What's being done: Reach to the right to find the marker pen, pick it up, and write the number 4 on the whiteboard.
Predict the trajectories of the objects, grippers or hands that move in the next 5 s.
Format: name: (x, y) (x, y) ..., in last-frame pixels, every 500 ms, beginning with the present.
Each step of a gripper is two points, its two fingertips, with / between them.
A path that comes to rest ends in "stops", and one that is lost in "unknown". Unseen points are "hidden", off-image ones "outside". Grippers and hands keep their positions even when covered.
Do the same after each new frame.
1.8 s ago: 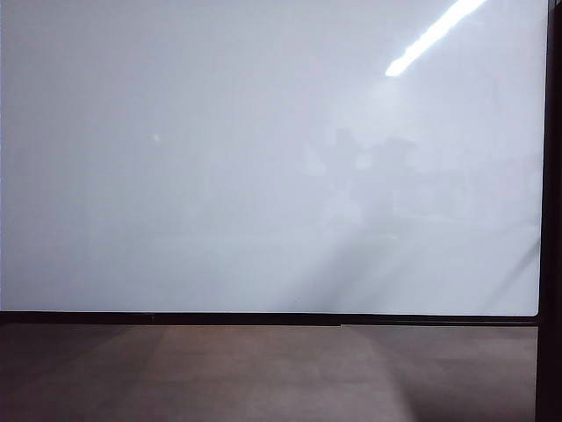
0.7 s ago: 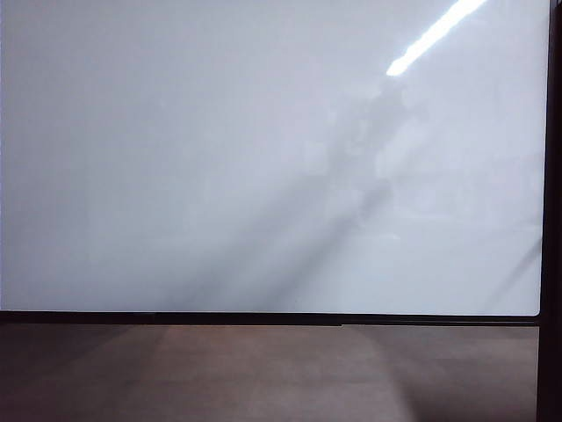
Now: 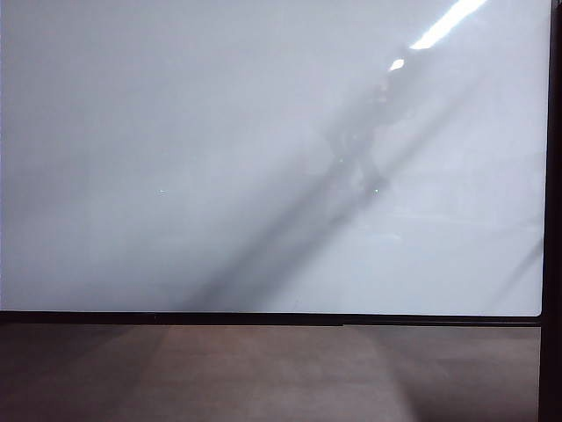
left gripper: outside outside outside (259, 15)/(256, 23) (260, 16)/(256, 24) (259, 19)/(256, 27) (258, 21)/(255, 29) (257, 25)/(254, 33) (256, 28)/(253, 36) (254, 23)/(250, 30) (251, 12)/(247, 20)

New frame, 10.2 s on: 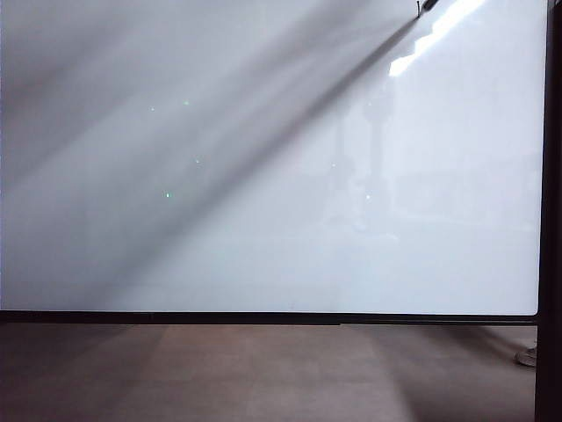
black and white marker pen: (431, 3) (441, 8) (443, 9) (452, 11) (474, 17) hidden hidden hidden hidden (440, 0) (452, 3)
right gripper: outside outside outside (453, 5)/(466, 2) (474, 11)/(489, 6) outside outside outside outside outside outside

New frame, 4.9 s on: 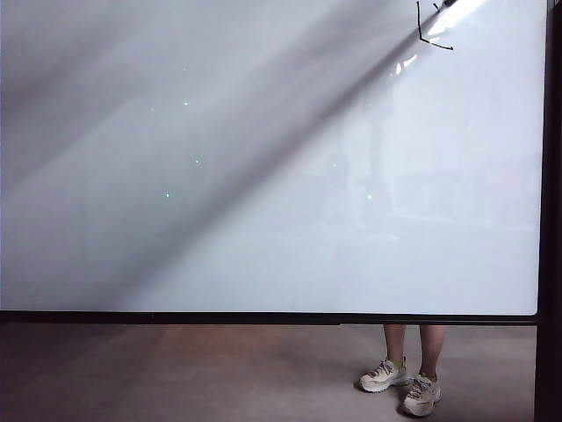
black and white marker pen: (450, 2) (461, 7) (465, 23) (465, 41) (468, 54) hidden hidden hidden hidden (559, 47) (557, 134)
right gripper: outside (468, 17)/(483, 12) (466, 29)/(481, 25) (465, 46)/(481, 42) (467, 57)/(482, 54) outside outside outside outside outside outside

